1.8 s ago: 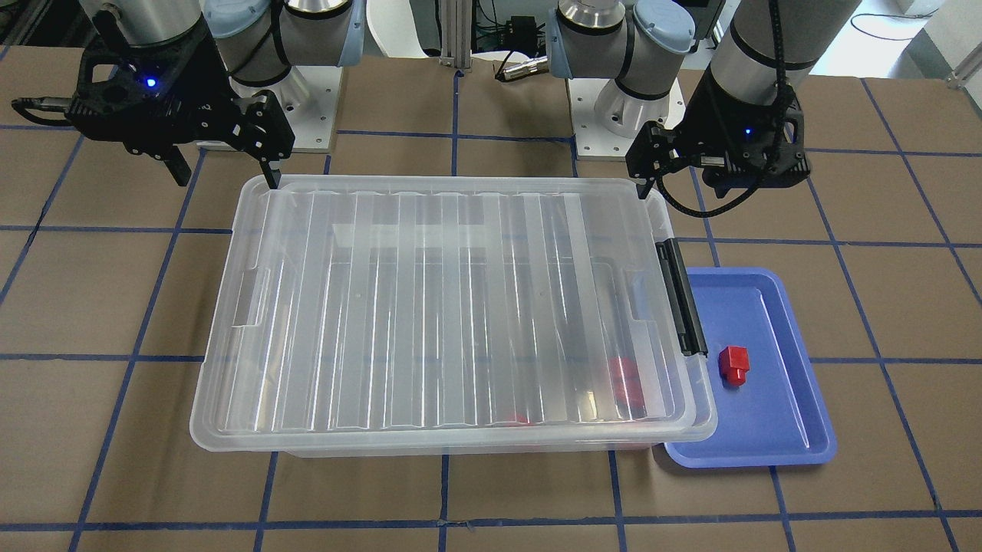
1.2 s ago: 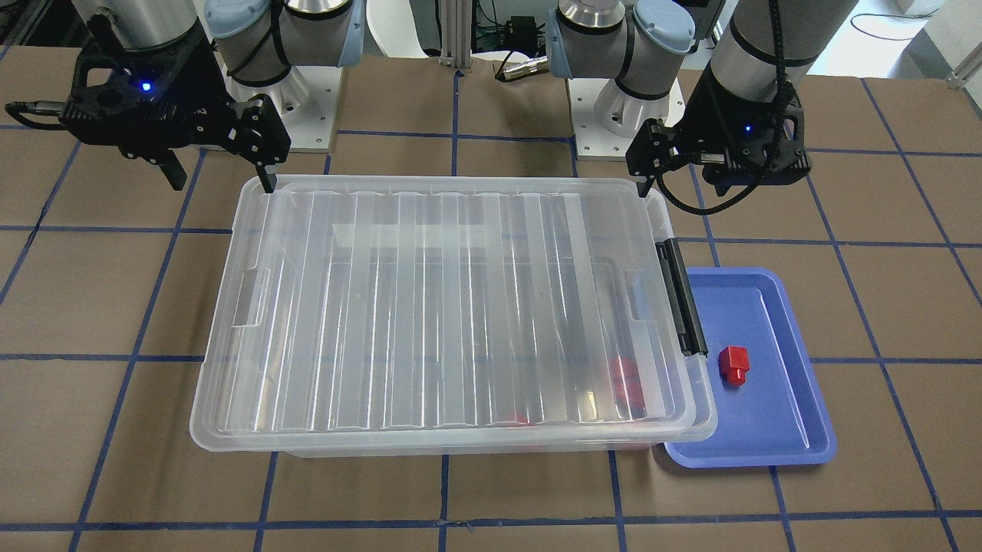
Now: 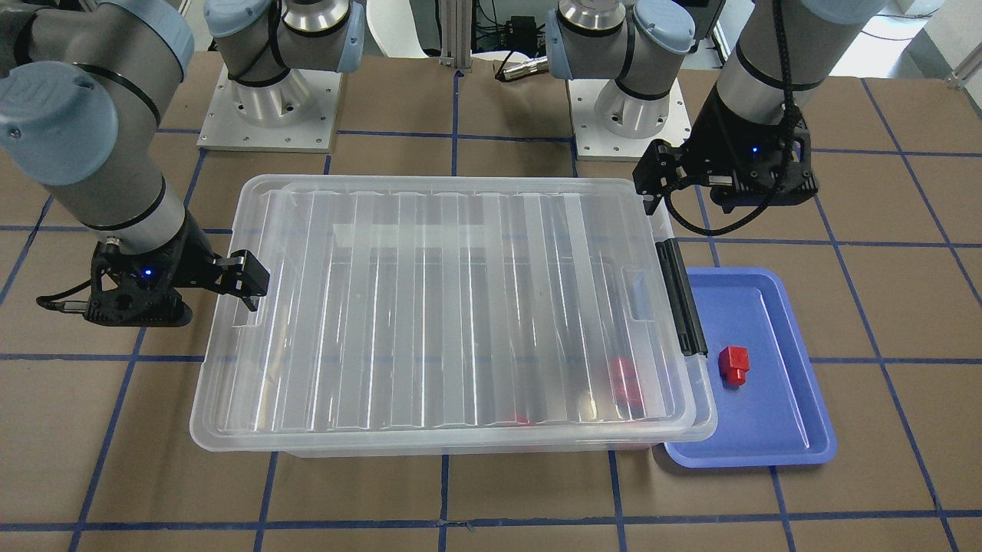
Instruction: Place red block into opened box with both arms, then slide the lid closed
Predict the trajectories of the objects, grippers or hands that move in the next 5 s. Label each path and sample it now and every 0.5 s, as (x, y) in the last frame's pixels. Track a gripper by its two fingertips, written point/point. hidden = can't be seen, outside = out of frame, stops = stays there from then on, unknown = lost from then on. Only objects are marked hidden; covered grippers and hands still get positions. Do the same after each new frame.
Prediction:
clear plastic lid: (450, 305) (450, 305) (437, 305) (423, 304) (406, 304) (387, 304) (366, 303) (343, 301) (319, 300) (303, 299) (299, 298)
red block: (735, 365) (735, 365) (735, 365) (735, 365) (735, 365) (735, 365) (735, 365) (735, 365) (737, 366) (747, 362) (766, 351)
robot's left gripper: (725, 210)/(655, 211) (778, 215)/(710, 224) (787, 239)/(720, 244) (819, 275)/(755, 277) (806, 326)/(745, 324) (786, 353)/(729, 345) (769, 361)/(717, 354) (765, 365)/(715, 358) (756, 365)/(715, 360) (746, 364)/(727, 361) (785, 366)/(763, 363)
robot's right gripper: (253, 304)/(182, 304) (246, 307)/(176, 308) (227, 309)/(156, 310) (211, 310)/(139, 311) (195, 309)/(122, 311) (175, 308)/(101, 310) (150, 308)/(76, 309) (119, 303)/(44, 304) (99, 298)/(23, 299) (76, 293)/(0, 295) (73, 293)/outside

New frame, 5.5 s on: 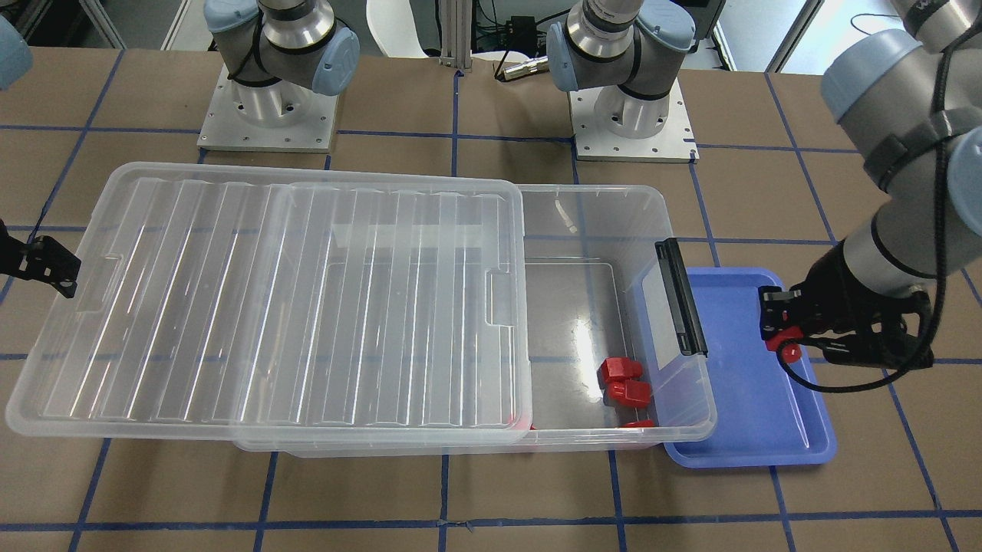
red block: (786, 340) (694, 326) (629, 320) (614, 329) (600, 344) (589, 355) (585, 358) (581, 358) (579, 356) stops
robot's left gripper: (790, 337)/(763, 335) (679, 314)/(653, 313) (629, 318)/(606, 317) (613, 328)/(592, 327) (601, 338)/(580, 337) (596, 345)/(577, 344) (592, 348)/(573, 347) (588, 345)/(568, 344) (588, 344)/(568, 343) (606, 347)/(560, 345) (631, 340)/(574, 338)
robot's right gripper: (69, 292)/outside (55, 254)/outside (55, 179)/outside (118, 179)/(30, 176) (217, 195)/(137, 185) (238, 199)/(159, 190) stops

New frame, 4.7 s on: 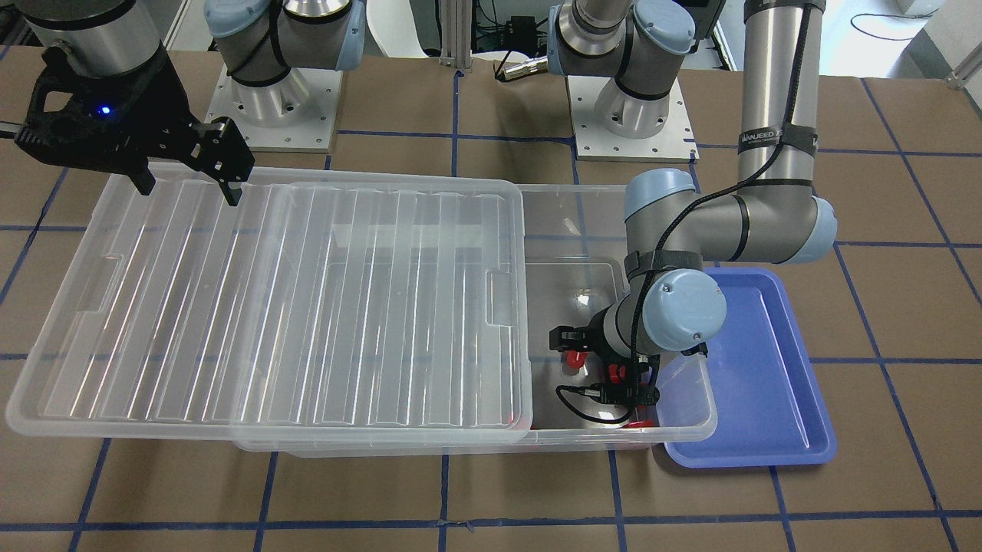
clear plastic lid: (295, 297) (295, 297) (295, 297) (295, 297) (295, 297) (295, 297) (318, 299) (347, 302) (377, 304) (405, 306) (432, 306)
robot's left gripper: (613, 347)/(564, 345) (640, 328)/(581, 327) (691, 280)/(621, 278) (714, 203)/(639, 200) (701, 183)/(630, 181) (698, 190)/(629, 188) stops
robot's right gripper: (233, 200)/(154, 190) (234, 200)/(154, 190) (234, 200)/(155, 190) (196, 203)/(113, 196) (36, 199)/outside (46, 248)/outside (68, 267)/outside (98, 276)/(30, 276) (142, 282)/(74, 284) (184, 286)/(116, 286) (214, 288)/(147, 288)

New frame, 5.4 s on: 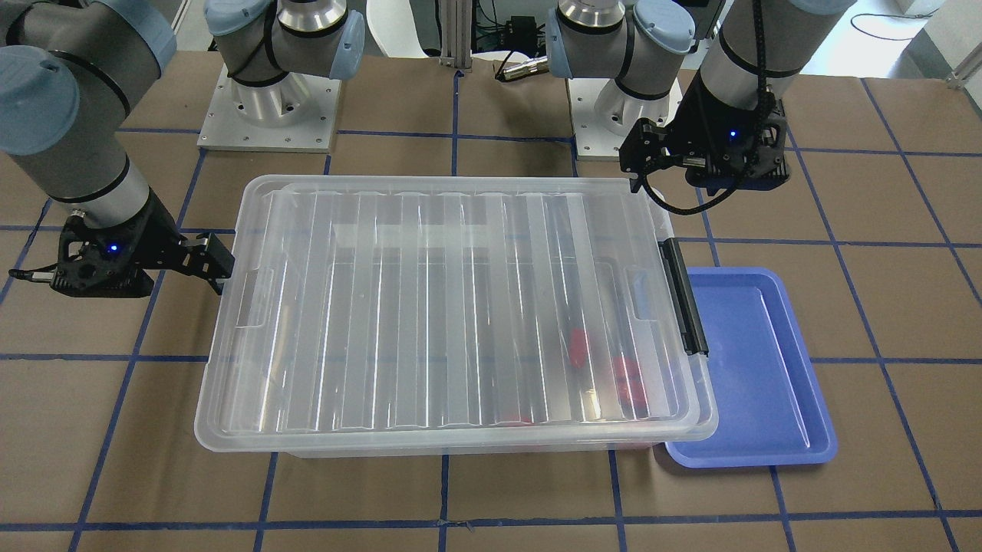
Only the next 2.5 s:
robot's right gripper: (221, 289)/(154, 289) (211, 290)/(141, 290) (174, 223)/(92, 221) (202, 173)/(118, 170) (255, 175)/(173, 172) (257, 175)/(175, 172)

